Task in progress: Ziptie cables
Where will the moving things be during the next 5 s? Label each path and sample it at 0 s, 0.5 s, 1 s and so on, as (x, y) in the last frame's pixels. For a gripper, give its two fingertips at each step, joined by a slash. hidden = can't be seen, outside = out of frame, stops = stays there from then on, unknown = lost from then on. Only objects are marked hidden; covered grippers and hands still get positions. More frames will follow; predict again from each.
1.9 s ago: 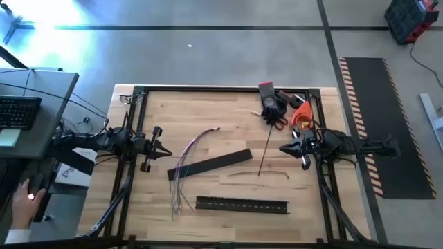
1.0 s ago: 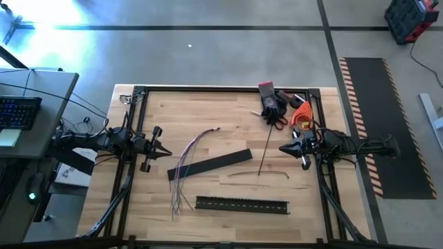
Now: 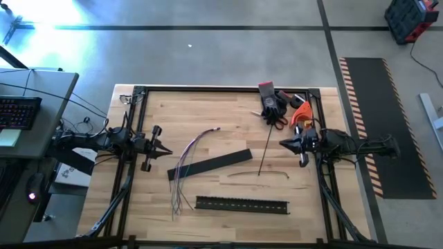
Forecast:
black slotted cable duct: (242, 205) (242, 205) (242, 205) (242, 205) (240, 197) (227, 154) (217, 117) (213, 110) stops
robot's left gripper: (173, 153)/(172, 153) (172, 142)/(172, 142) (172, 137)/(171, 137) (174, 139)/(174, 139) (175, 141)/(175, 142) (175, 141)/(175, 142) (175, 143)/(175, 143) (175, 143)/(175, 143) (175, 144)/(175, 144) (175, 144)/(175, 144) (175, 137)/(175, 137)
robot's right gripper: (279, 143)/(279, 143) (283, 150)/(283, 150) (251, 181)/(251, 181) (235, 201)/(233, 192) (237, 194)/(237, 192) (220, 152)/(220, 152) (214, 107)/(214, 107) (206, 105)/(206, 103) (221, 117)/(220, 111) (221, 157)/(220, 154) (216, 169)/(213, 155)

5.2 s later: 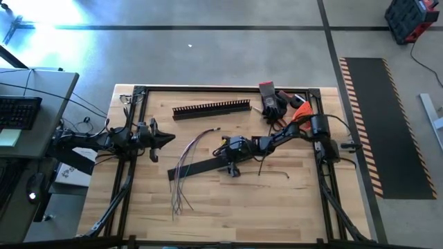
flat black duct cover: (210, 165) (213, 166) (226, 167) (246, 161) (234, 141) (212, 126) (208, 120) (210, 118) (212, 116) stops
bundle of coloured wires: (183, 168) (184, 168) (190, 170) (200, 174) stops
robot's right gripper: (218, 171)/(215, 157) (219, 169)/(217, 161) (230, 172)/(228, 163) (258, 165)/(257, 156) (237, 143)/(236, 133) (213, 129)/(213, 121) (210, 130)/(209, 119) (215, 138)/(214, 128) (218, 129)/(219, 125) (218, 134)/(218, 131) (231, 148)/(231, 148)

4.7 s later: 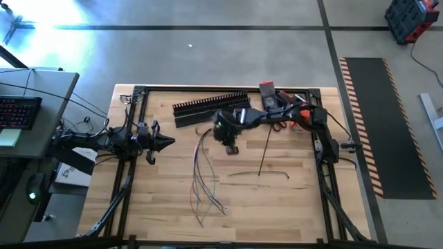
bundle of coloured wires: (201, 174) (201, 174) (201, 174) (201, 174) (201, 174) (201, 174) (202, 175) (210, 179) (214, 182) (217, 185) (218, 185)
robot's left gripper: (175, 141)/(175, 141) (180, 137)/(180, 137) (205, 131)/(206, 135) (210, 130)/(214, 136) (210, 129)/(213, 135) (208, 132)/(208, 132) (208, 139)/(208, 139) (241, 161)/(241, 161) (250, 172)/(250, 172) stops
robot's right gripper: (222, 145)/(221, 143) (230, 151)/(231, 150) (236, 161)/(236, 161) (241, 173)/(241, 173) (243, 177)/(243, 177) (245, 182)/(245, 182) (245, 181)/(245, 181) (254, 186)/(254, 186) (258, 184)/(260, 180) (251, 177)/(255, 168) (252, 170)/(252, 170)

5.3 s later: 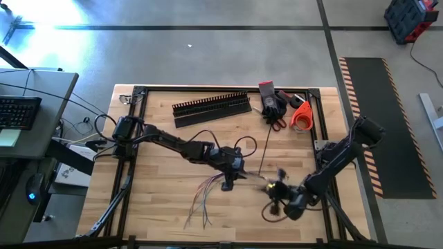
bundle of coloured wires: (218, 185) (219, 185) (219, 183) (216, 182) (213, 181) (213, 179) (221, 175) (221, 178) stops
robot's left gripper: (247, 174)/(246, 178) (242, 178)/(241, 183) (220, 180)/(219, 185) (208, 180)/(209, 186) (230, 173)/(230, 184) (235, 154)/(238, 162) (201, 157)/(201, 159) (179, 168)/(179, 168) (172, 167)/(172, 170) (181, 170)/(182, 174) (185, 174)/(186, 178)
robot's right gripper: (260, 190)/(260, 190) (292, 235)/(293, 231) (260, 191)/(263, 181) (261, 183)/(261, 180) (248, 173)/(249, 173) (248, 177)/(248, 177) (266, 189)/(266, 189) (267, 188)/(267, 188) (274, 191)/(274, 183) (259, 180)/(260, 172) (260, 174)/(260, 172)

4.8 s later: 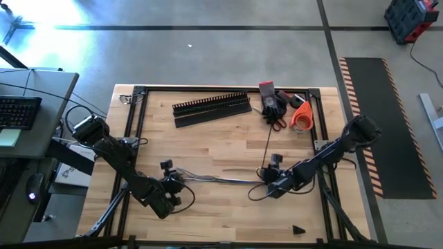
straight black zip tie: (266, 151) (258, 149) (262, 136) (250, 173) (244, 208) (240, 219) (233, 206) (224, 189) (217, 174) (217, 171) (216, 169)
curved black zip tie: (253, 171) (248, 166) (233, 144) (232, 135) stops
robot's left gripper: (185, 174)/(186, 178) (187, 173)/(188, 177) (195, 174)/(196, 178) (198, 176)/(198, 180) (206, 174)/(205, 185) (208, 178)/(207, 184) (210, 179)/(210, 179) (211, 180)/(211, 180) (211, 181)/(211, 186) (220, 189)/(219, 195) (220, 194)/(220, 194)
robot's right gripper: (261, 175)/(261, 171) (257, 172)/(257, 171) (259, 161)/(259, 161) (254, 187)/(254, 187) (266, 233)/(266, 233) (263, 242)/(263, 242) (247, 228)/(247, 228) (232, 211)/(232, 211) (219, 197)/(219, 197) stops

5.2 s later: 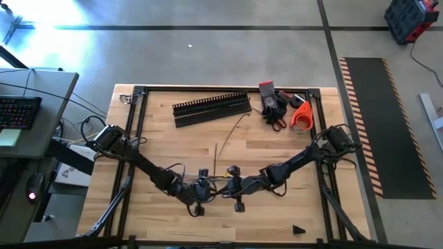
straight black zip tie: (215, 169) (216, 164) (216, 164) (216, 165) (216, 168) (217, 171) (219, 174) (218, 181) (218, 180) (221, 172) (221, 172)
curved black zip tie: (231, 132) (231, 132) (230, 133) (228, 135) (225, 140) (226, 141) (228, 141) (228, 141) (228, 142) (232, 141) (232, 141)
robot's right gripper: (219, 192)/(219, 192) (218, 176)/(220, 168) (218, 145)/(222, 139) (216, 149)/(219, 144) (217, 151)/(217, 150) (213, 150)/(213, 150) (211, 154)/(211, 154) (216, 161)/(216, 161) (217, 171)/(217, 171) (215, 192)/(215, 182) (212, 188)/(212, 180)

